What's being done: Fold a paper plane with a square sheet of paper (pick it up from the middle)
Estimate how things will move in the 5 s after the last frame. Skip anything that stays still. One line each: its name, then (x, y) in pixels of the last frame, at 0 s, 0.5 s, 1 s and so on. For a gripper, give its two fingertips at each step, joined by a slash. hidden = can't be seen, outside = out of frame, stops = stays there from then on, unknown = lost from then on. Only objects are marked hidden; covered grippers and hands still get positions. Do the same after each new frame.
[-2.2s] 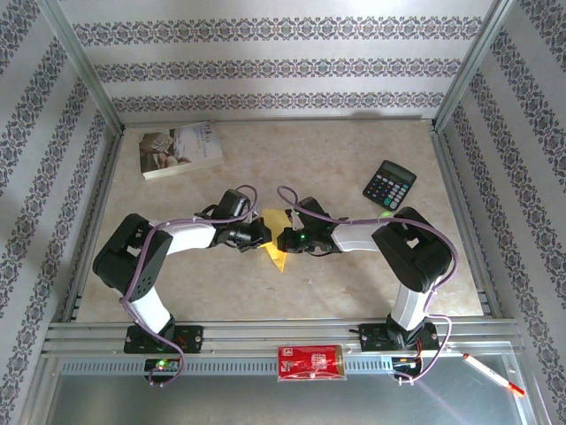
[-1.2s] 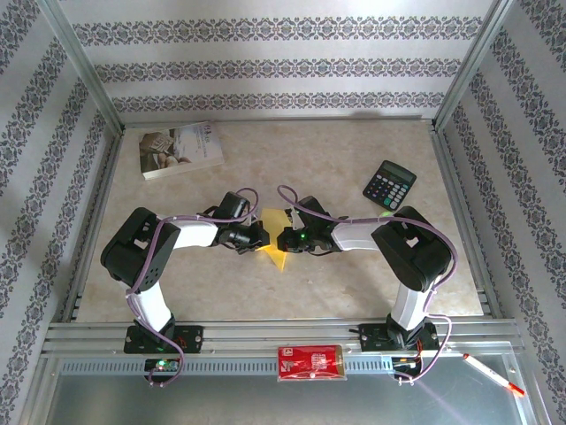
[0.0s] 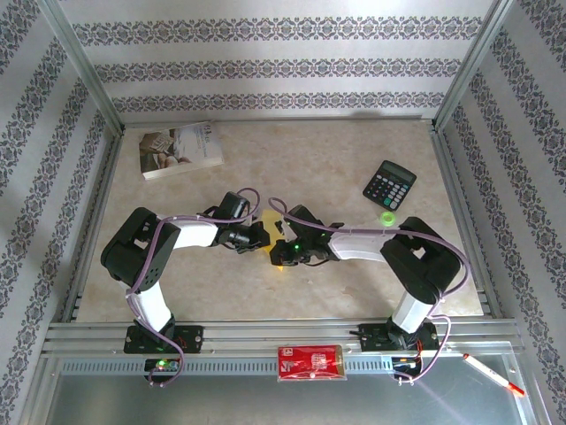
robot's left gripper: (270, 245)/(270, 245) (270, 245)/(270, 245) (271, 247)/(271, 247) (271, 247)/(271, 247) (271, 248)/(271, 248) (271, 247)/(271, 247) (271, 246)/(272, 246) (276, 246)/(276, 246) (277, 257)/(277, 257) (274, 253)/(274, 253) (268, 243)/(268, 243)
robot's right gripper: (272, 261)/(272, 261) (274, 262)/(274, 262) (278, 267)/(278, 267) (281, 271)/(281, 271) (289, 281)/(289, 281) (278, 267)/(278, 267) stops

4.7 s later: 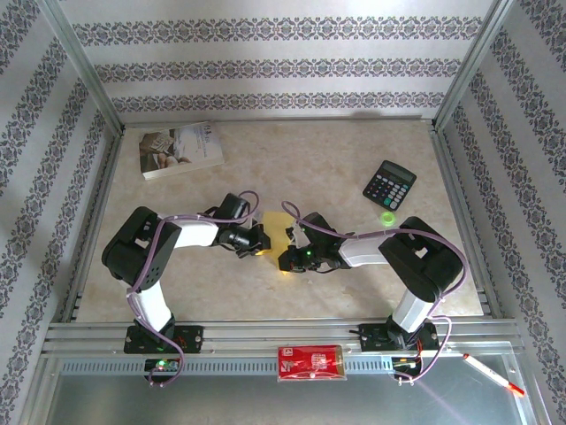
yellow folded paper: (278, 238) (268, 223) (272, 224) (276, 226) (279, 228) (284, 234) (289, 241) (292, 245) stops
robot's left gripper: (271, 249)/(271, 249) (262, 233)/(262, 233) (266, 234)/(266, 234) (269, 237)/(269, 237) (270, 235)/(270, 235) (266, 228)/(266, 228) (259, 222)/(260, 221) (269, 245)/(275, 243) (267, 247)/(277, 244) stops
robot's right gripper: (280, 268)/(280, 268) (281, 268)/(281, 268) (285, 265)/(285, 265) (277, 249)/(277, 249) (280, 251)/(280, 251) (282, 252)/(282, 252) (289, 261)/(289, 261) (295, 254)/(298, 255) (304, 254)/(307, 254) stops

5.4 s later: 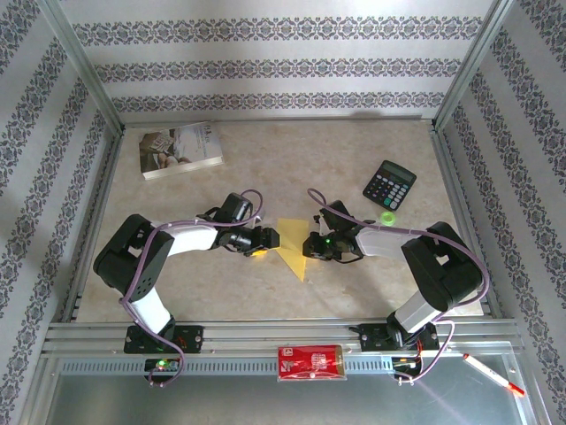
yellow folded paper: (293, 245) (293, 245) (293, 245) (294, 245) (294, 245) (294, 244) (287, 245) (278, 246) stops
robot's left gripper: (268, 250)/(280, 246) (273, 249)/(284, 246) (276, 248)/(286, 244) (275, 247)/(286, 243) (277, 242)/(287, 238) (282, 242)/(285, 240) (274, 248)/(274, 248) (267, 245)/(267, 245) stops
robot's right gripper: (304, 254)/(308, 254) (304, 254)/(308, 254) (304, 254)/(307, 254) (305, 254)/(307, 254) (305, 254)/(307, 254) (304, 254)/(307, 254) (299, 250)/(306, 250) (277, 258)/(288, 252) (273, 265)/(285, 258) (272, 262)/(284, 255) (276, 260)/(284, 255)

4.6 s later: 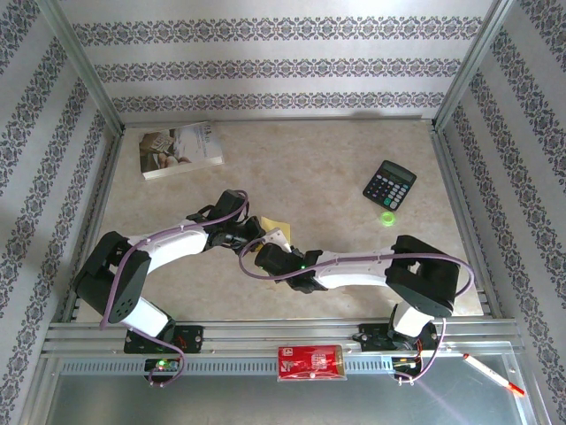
yellow folded paper: (275, 245) (274, 245) (274, 246) (278, 248) (280, 248) (281, 247) (283, 247) stops
robot's left gripper: (268, 242)/(268, 242) (268, 243)/(268, 243) (268, 244)/(268, 244) (268, 244)/(269, 244) (259, 238)/(266, 233) (258, 246)/(264, 241) (266, 250)/(272, 246) (268, 244)/(274, 240) (274, 237)/(280, 234) (279, 244)/(285, 242) (284, 244)/(289, 241)
robot's right gripper: (273, 261)/(284, 255) (276, 260)/(284, 256) (279, 258)/(283, 256) (283, 255)/(283, 255) (286, 259)/(287, 258) stops

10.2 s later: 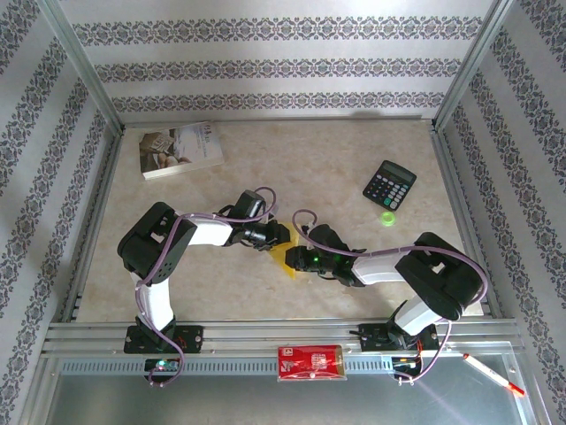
robot's right gripper: (285, 258)/(290, 258) (287, 261)/(291, 262) (286, 267)/(286, 267) (286, 266)/(286, 267) (288, 266)/(288, 266) (288, 267)/(288, 267) (286, 266)/(289, 266) (290, 265)/(293, 266) (290, 269)/(292, 270) stops

